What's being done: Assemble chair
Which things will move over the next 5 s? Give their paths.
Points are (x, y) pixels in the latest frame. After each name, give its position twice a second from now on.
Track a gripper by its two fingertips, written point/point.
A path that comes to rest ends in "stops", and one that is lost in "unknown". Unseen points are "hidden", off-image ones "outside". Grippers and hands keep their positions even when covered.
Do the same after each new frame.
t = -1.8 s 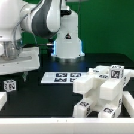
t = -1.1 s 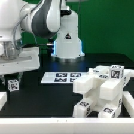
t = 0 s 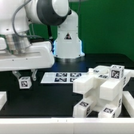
white cube nut with markers: (25, 82) (41, 85) (42, 85) (40, 85) (37, 84) (39, 84) (42, 84) stops
gripper: (23, 81)/(31, 80) (36, 84)/(44, 83) (38, 84)/(46, 83) (38, 83)/(47, 84) (30, 83)/(38, 82) (32, 84)/(38, 81) (34, 85)/(38, 82) (30, 85)/(44, 80) (32, 83)/(51, 81) (33, 83)/(50, 84) (35, 81)/(51, 83)

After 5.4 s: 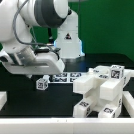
white cube nut with markers: (42, 84) (42, 84) (42, 84) (42, 84) (42, 81) (46, 69) (50, 60) (58, 49) (66, 45) (70, 47) (85, 55)
gripper: (34, 80)/(50, 81) (35, 83)/(51, 83) (35, 84)/(50, 85) (37, 81)/(49, 83) (40, 81)/(46, 82) (47, 64)/(55, 63) (46, 64)/(54, 64) (59, 51)/(67, 50) (62, 52)/(71, 51) (68, 53)/(78, 52) (83, 62)/(93, 61)

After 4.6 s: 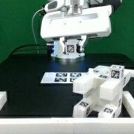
white cube nut with markers: (71, 48) (88, 57) (90, 60) (90, 63) (90, 65) (90, 66) (89, 66) stops
gripper: (68, 53)/(78, 52) (84, 62)/(94, 62) (86, 65)/(96, 65) (86, 68)/(96, 68) (86, 70)/(96, 70) (85, 70)/(95, 71) (82, 70)/(99, 71) (79, 70)/(103, 71) (78, 62)/(102, 61) (77, 60)/(101, 58) (76, 64)/(100, 62)

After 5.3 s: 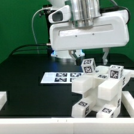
white cube nut with markers: (89, 66) (88, 66) (89, 66) (90, 66) (91, 66) (91, 66) (91, 66) (91, 66) (91, 66) (91, 66) (93, 66)
white chair assembly: (102, 92) (101, 92) (102, 92) (102, 91) (102, 91) (102, 91) (102, 91) (102, 91) (102, 91) (103, 91) (104, 91)
gripper: (79, 65)/(103, 64) (86, 65)/(95, 65) (88, 64)/(94, 66) (91, 64)/(94, 66) (89, 63)/(98, 67) (84, 62)/(103, 65) (77, 66)/(102, 64) (79, 66)/(102, 64) (86, 65)/(96, 65) (87, 64)/(95, 66) (92, 64)/(96, 66)

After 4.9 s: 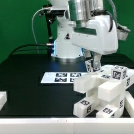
gripper: (90, 64)/(95, 66) (91, 63)/(98, 67) (86, 63)/(104, 67) (83, 65)/(105, 66) (80, 68)/(104, 67) (87, 68)/(97, 68) (87, 67)/(94, 69) (91, 67)/(94, 70) (91, 66)/(95, 71) (88, 67)/(106, 71) (83, 68)/(106, 69)

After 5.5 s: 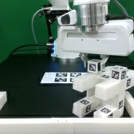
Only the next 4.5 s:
white cube nut with markers: (94, 66) (94, 66) (99, 67) (99, 67) (99, 67) (99, 67) (99, 67) (99, 67) (101, 67) (101, 67)
white chair assembly: (104, 91) (104, 91) (107, 92) (107, 92) (107, 92) (107, 92) (107, 92) (107, 92) stops
gripper: (91, 68)/(99, 69) (92, 68)/(97, 70) (98, 68)/(99, 71) (95, 67)/(102, 73) (90, 68)/(107, 72) (88, 68)/(111, 70) (96, 69)/(103, 70) (97, 68)/(102, 71) (101, 68)/(102, 72) (98, 66)/(111, 71)

